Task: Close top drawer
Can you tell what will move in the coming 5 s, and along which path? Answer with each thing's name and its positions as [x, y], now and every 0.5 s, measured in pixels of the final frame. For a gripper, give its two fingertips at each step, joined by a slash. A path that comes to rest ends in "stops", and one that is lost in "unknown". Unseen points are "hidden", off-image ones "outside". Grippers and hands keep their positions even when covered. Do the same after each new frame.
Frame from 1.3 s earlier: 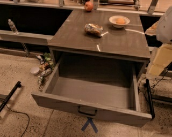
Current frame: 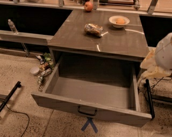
grey drawer with black handle: [93, 90] [93, 90] [93, 90] [93, 90] [93, 90] [93, 90] [93, 90] [93, 90] [93, 89] [94, 85] [94, 81]
robot gripper: [141, 66]/[142, 75] [138, 85]/[139, 91] [137, 91]/[138, 97] [134, 94]/[135, 100] [129, 103]/[129, 108] [124, 110]/[123, 115] [121, 113]/[120, 118] [119, 115]/[118, 120] [119, 113]/[119, 118] [120, 107]/[119, 112] [116, 100]/[115, 104]

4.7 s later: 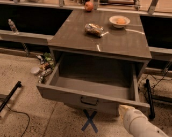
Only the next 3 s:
grey drawer with black handle: [94, 84] [95, 79] [96, 75] [96, 73] [96, 71] stops
robot gripper: [120, 105]/[119, 110] [115, 97]/[114, 101] [111, 87]/[110, 92] [112, 82]/[111, 87] [112, 78]/[112, 82] [114, 79]/[113, 83] [115, 83]/[114, 88]

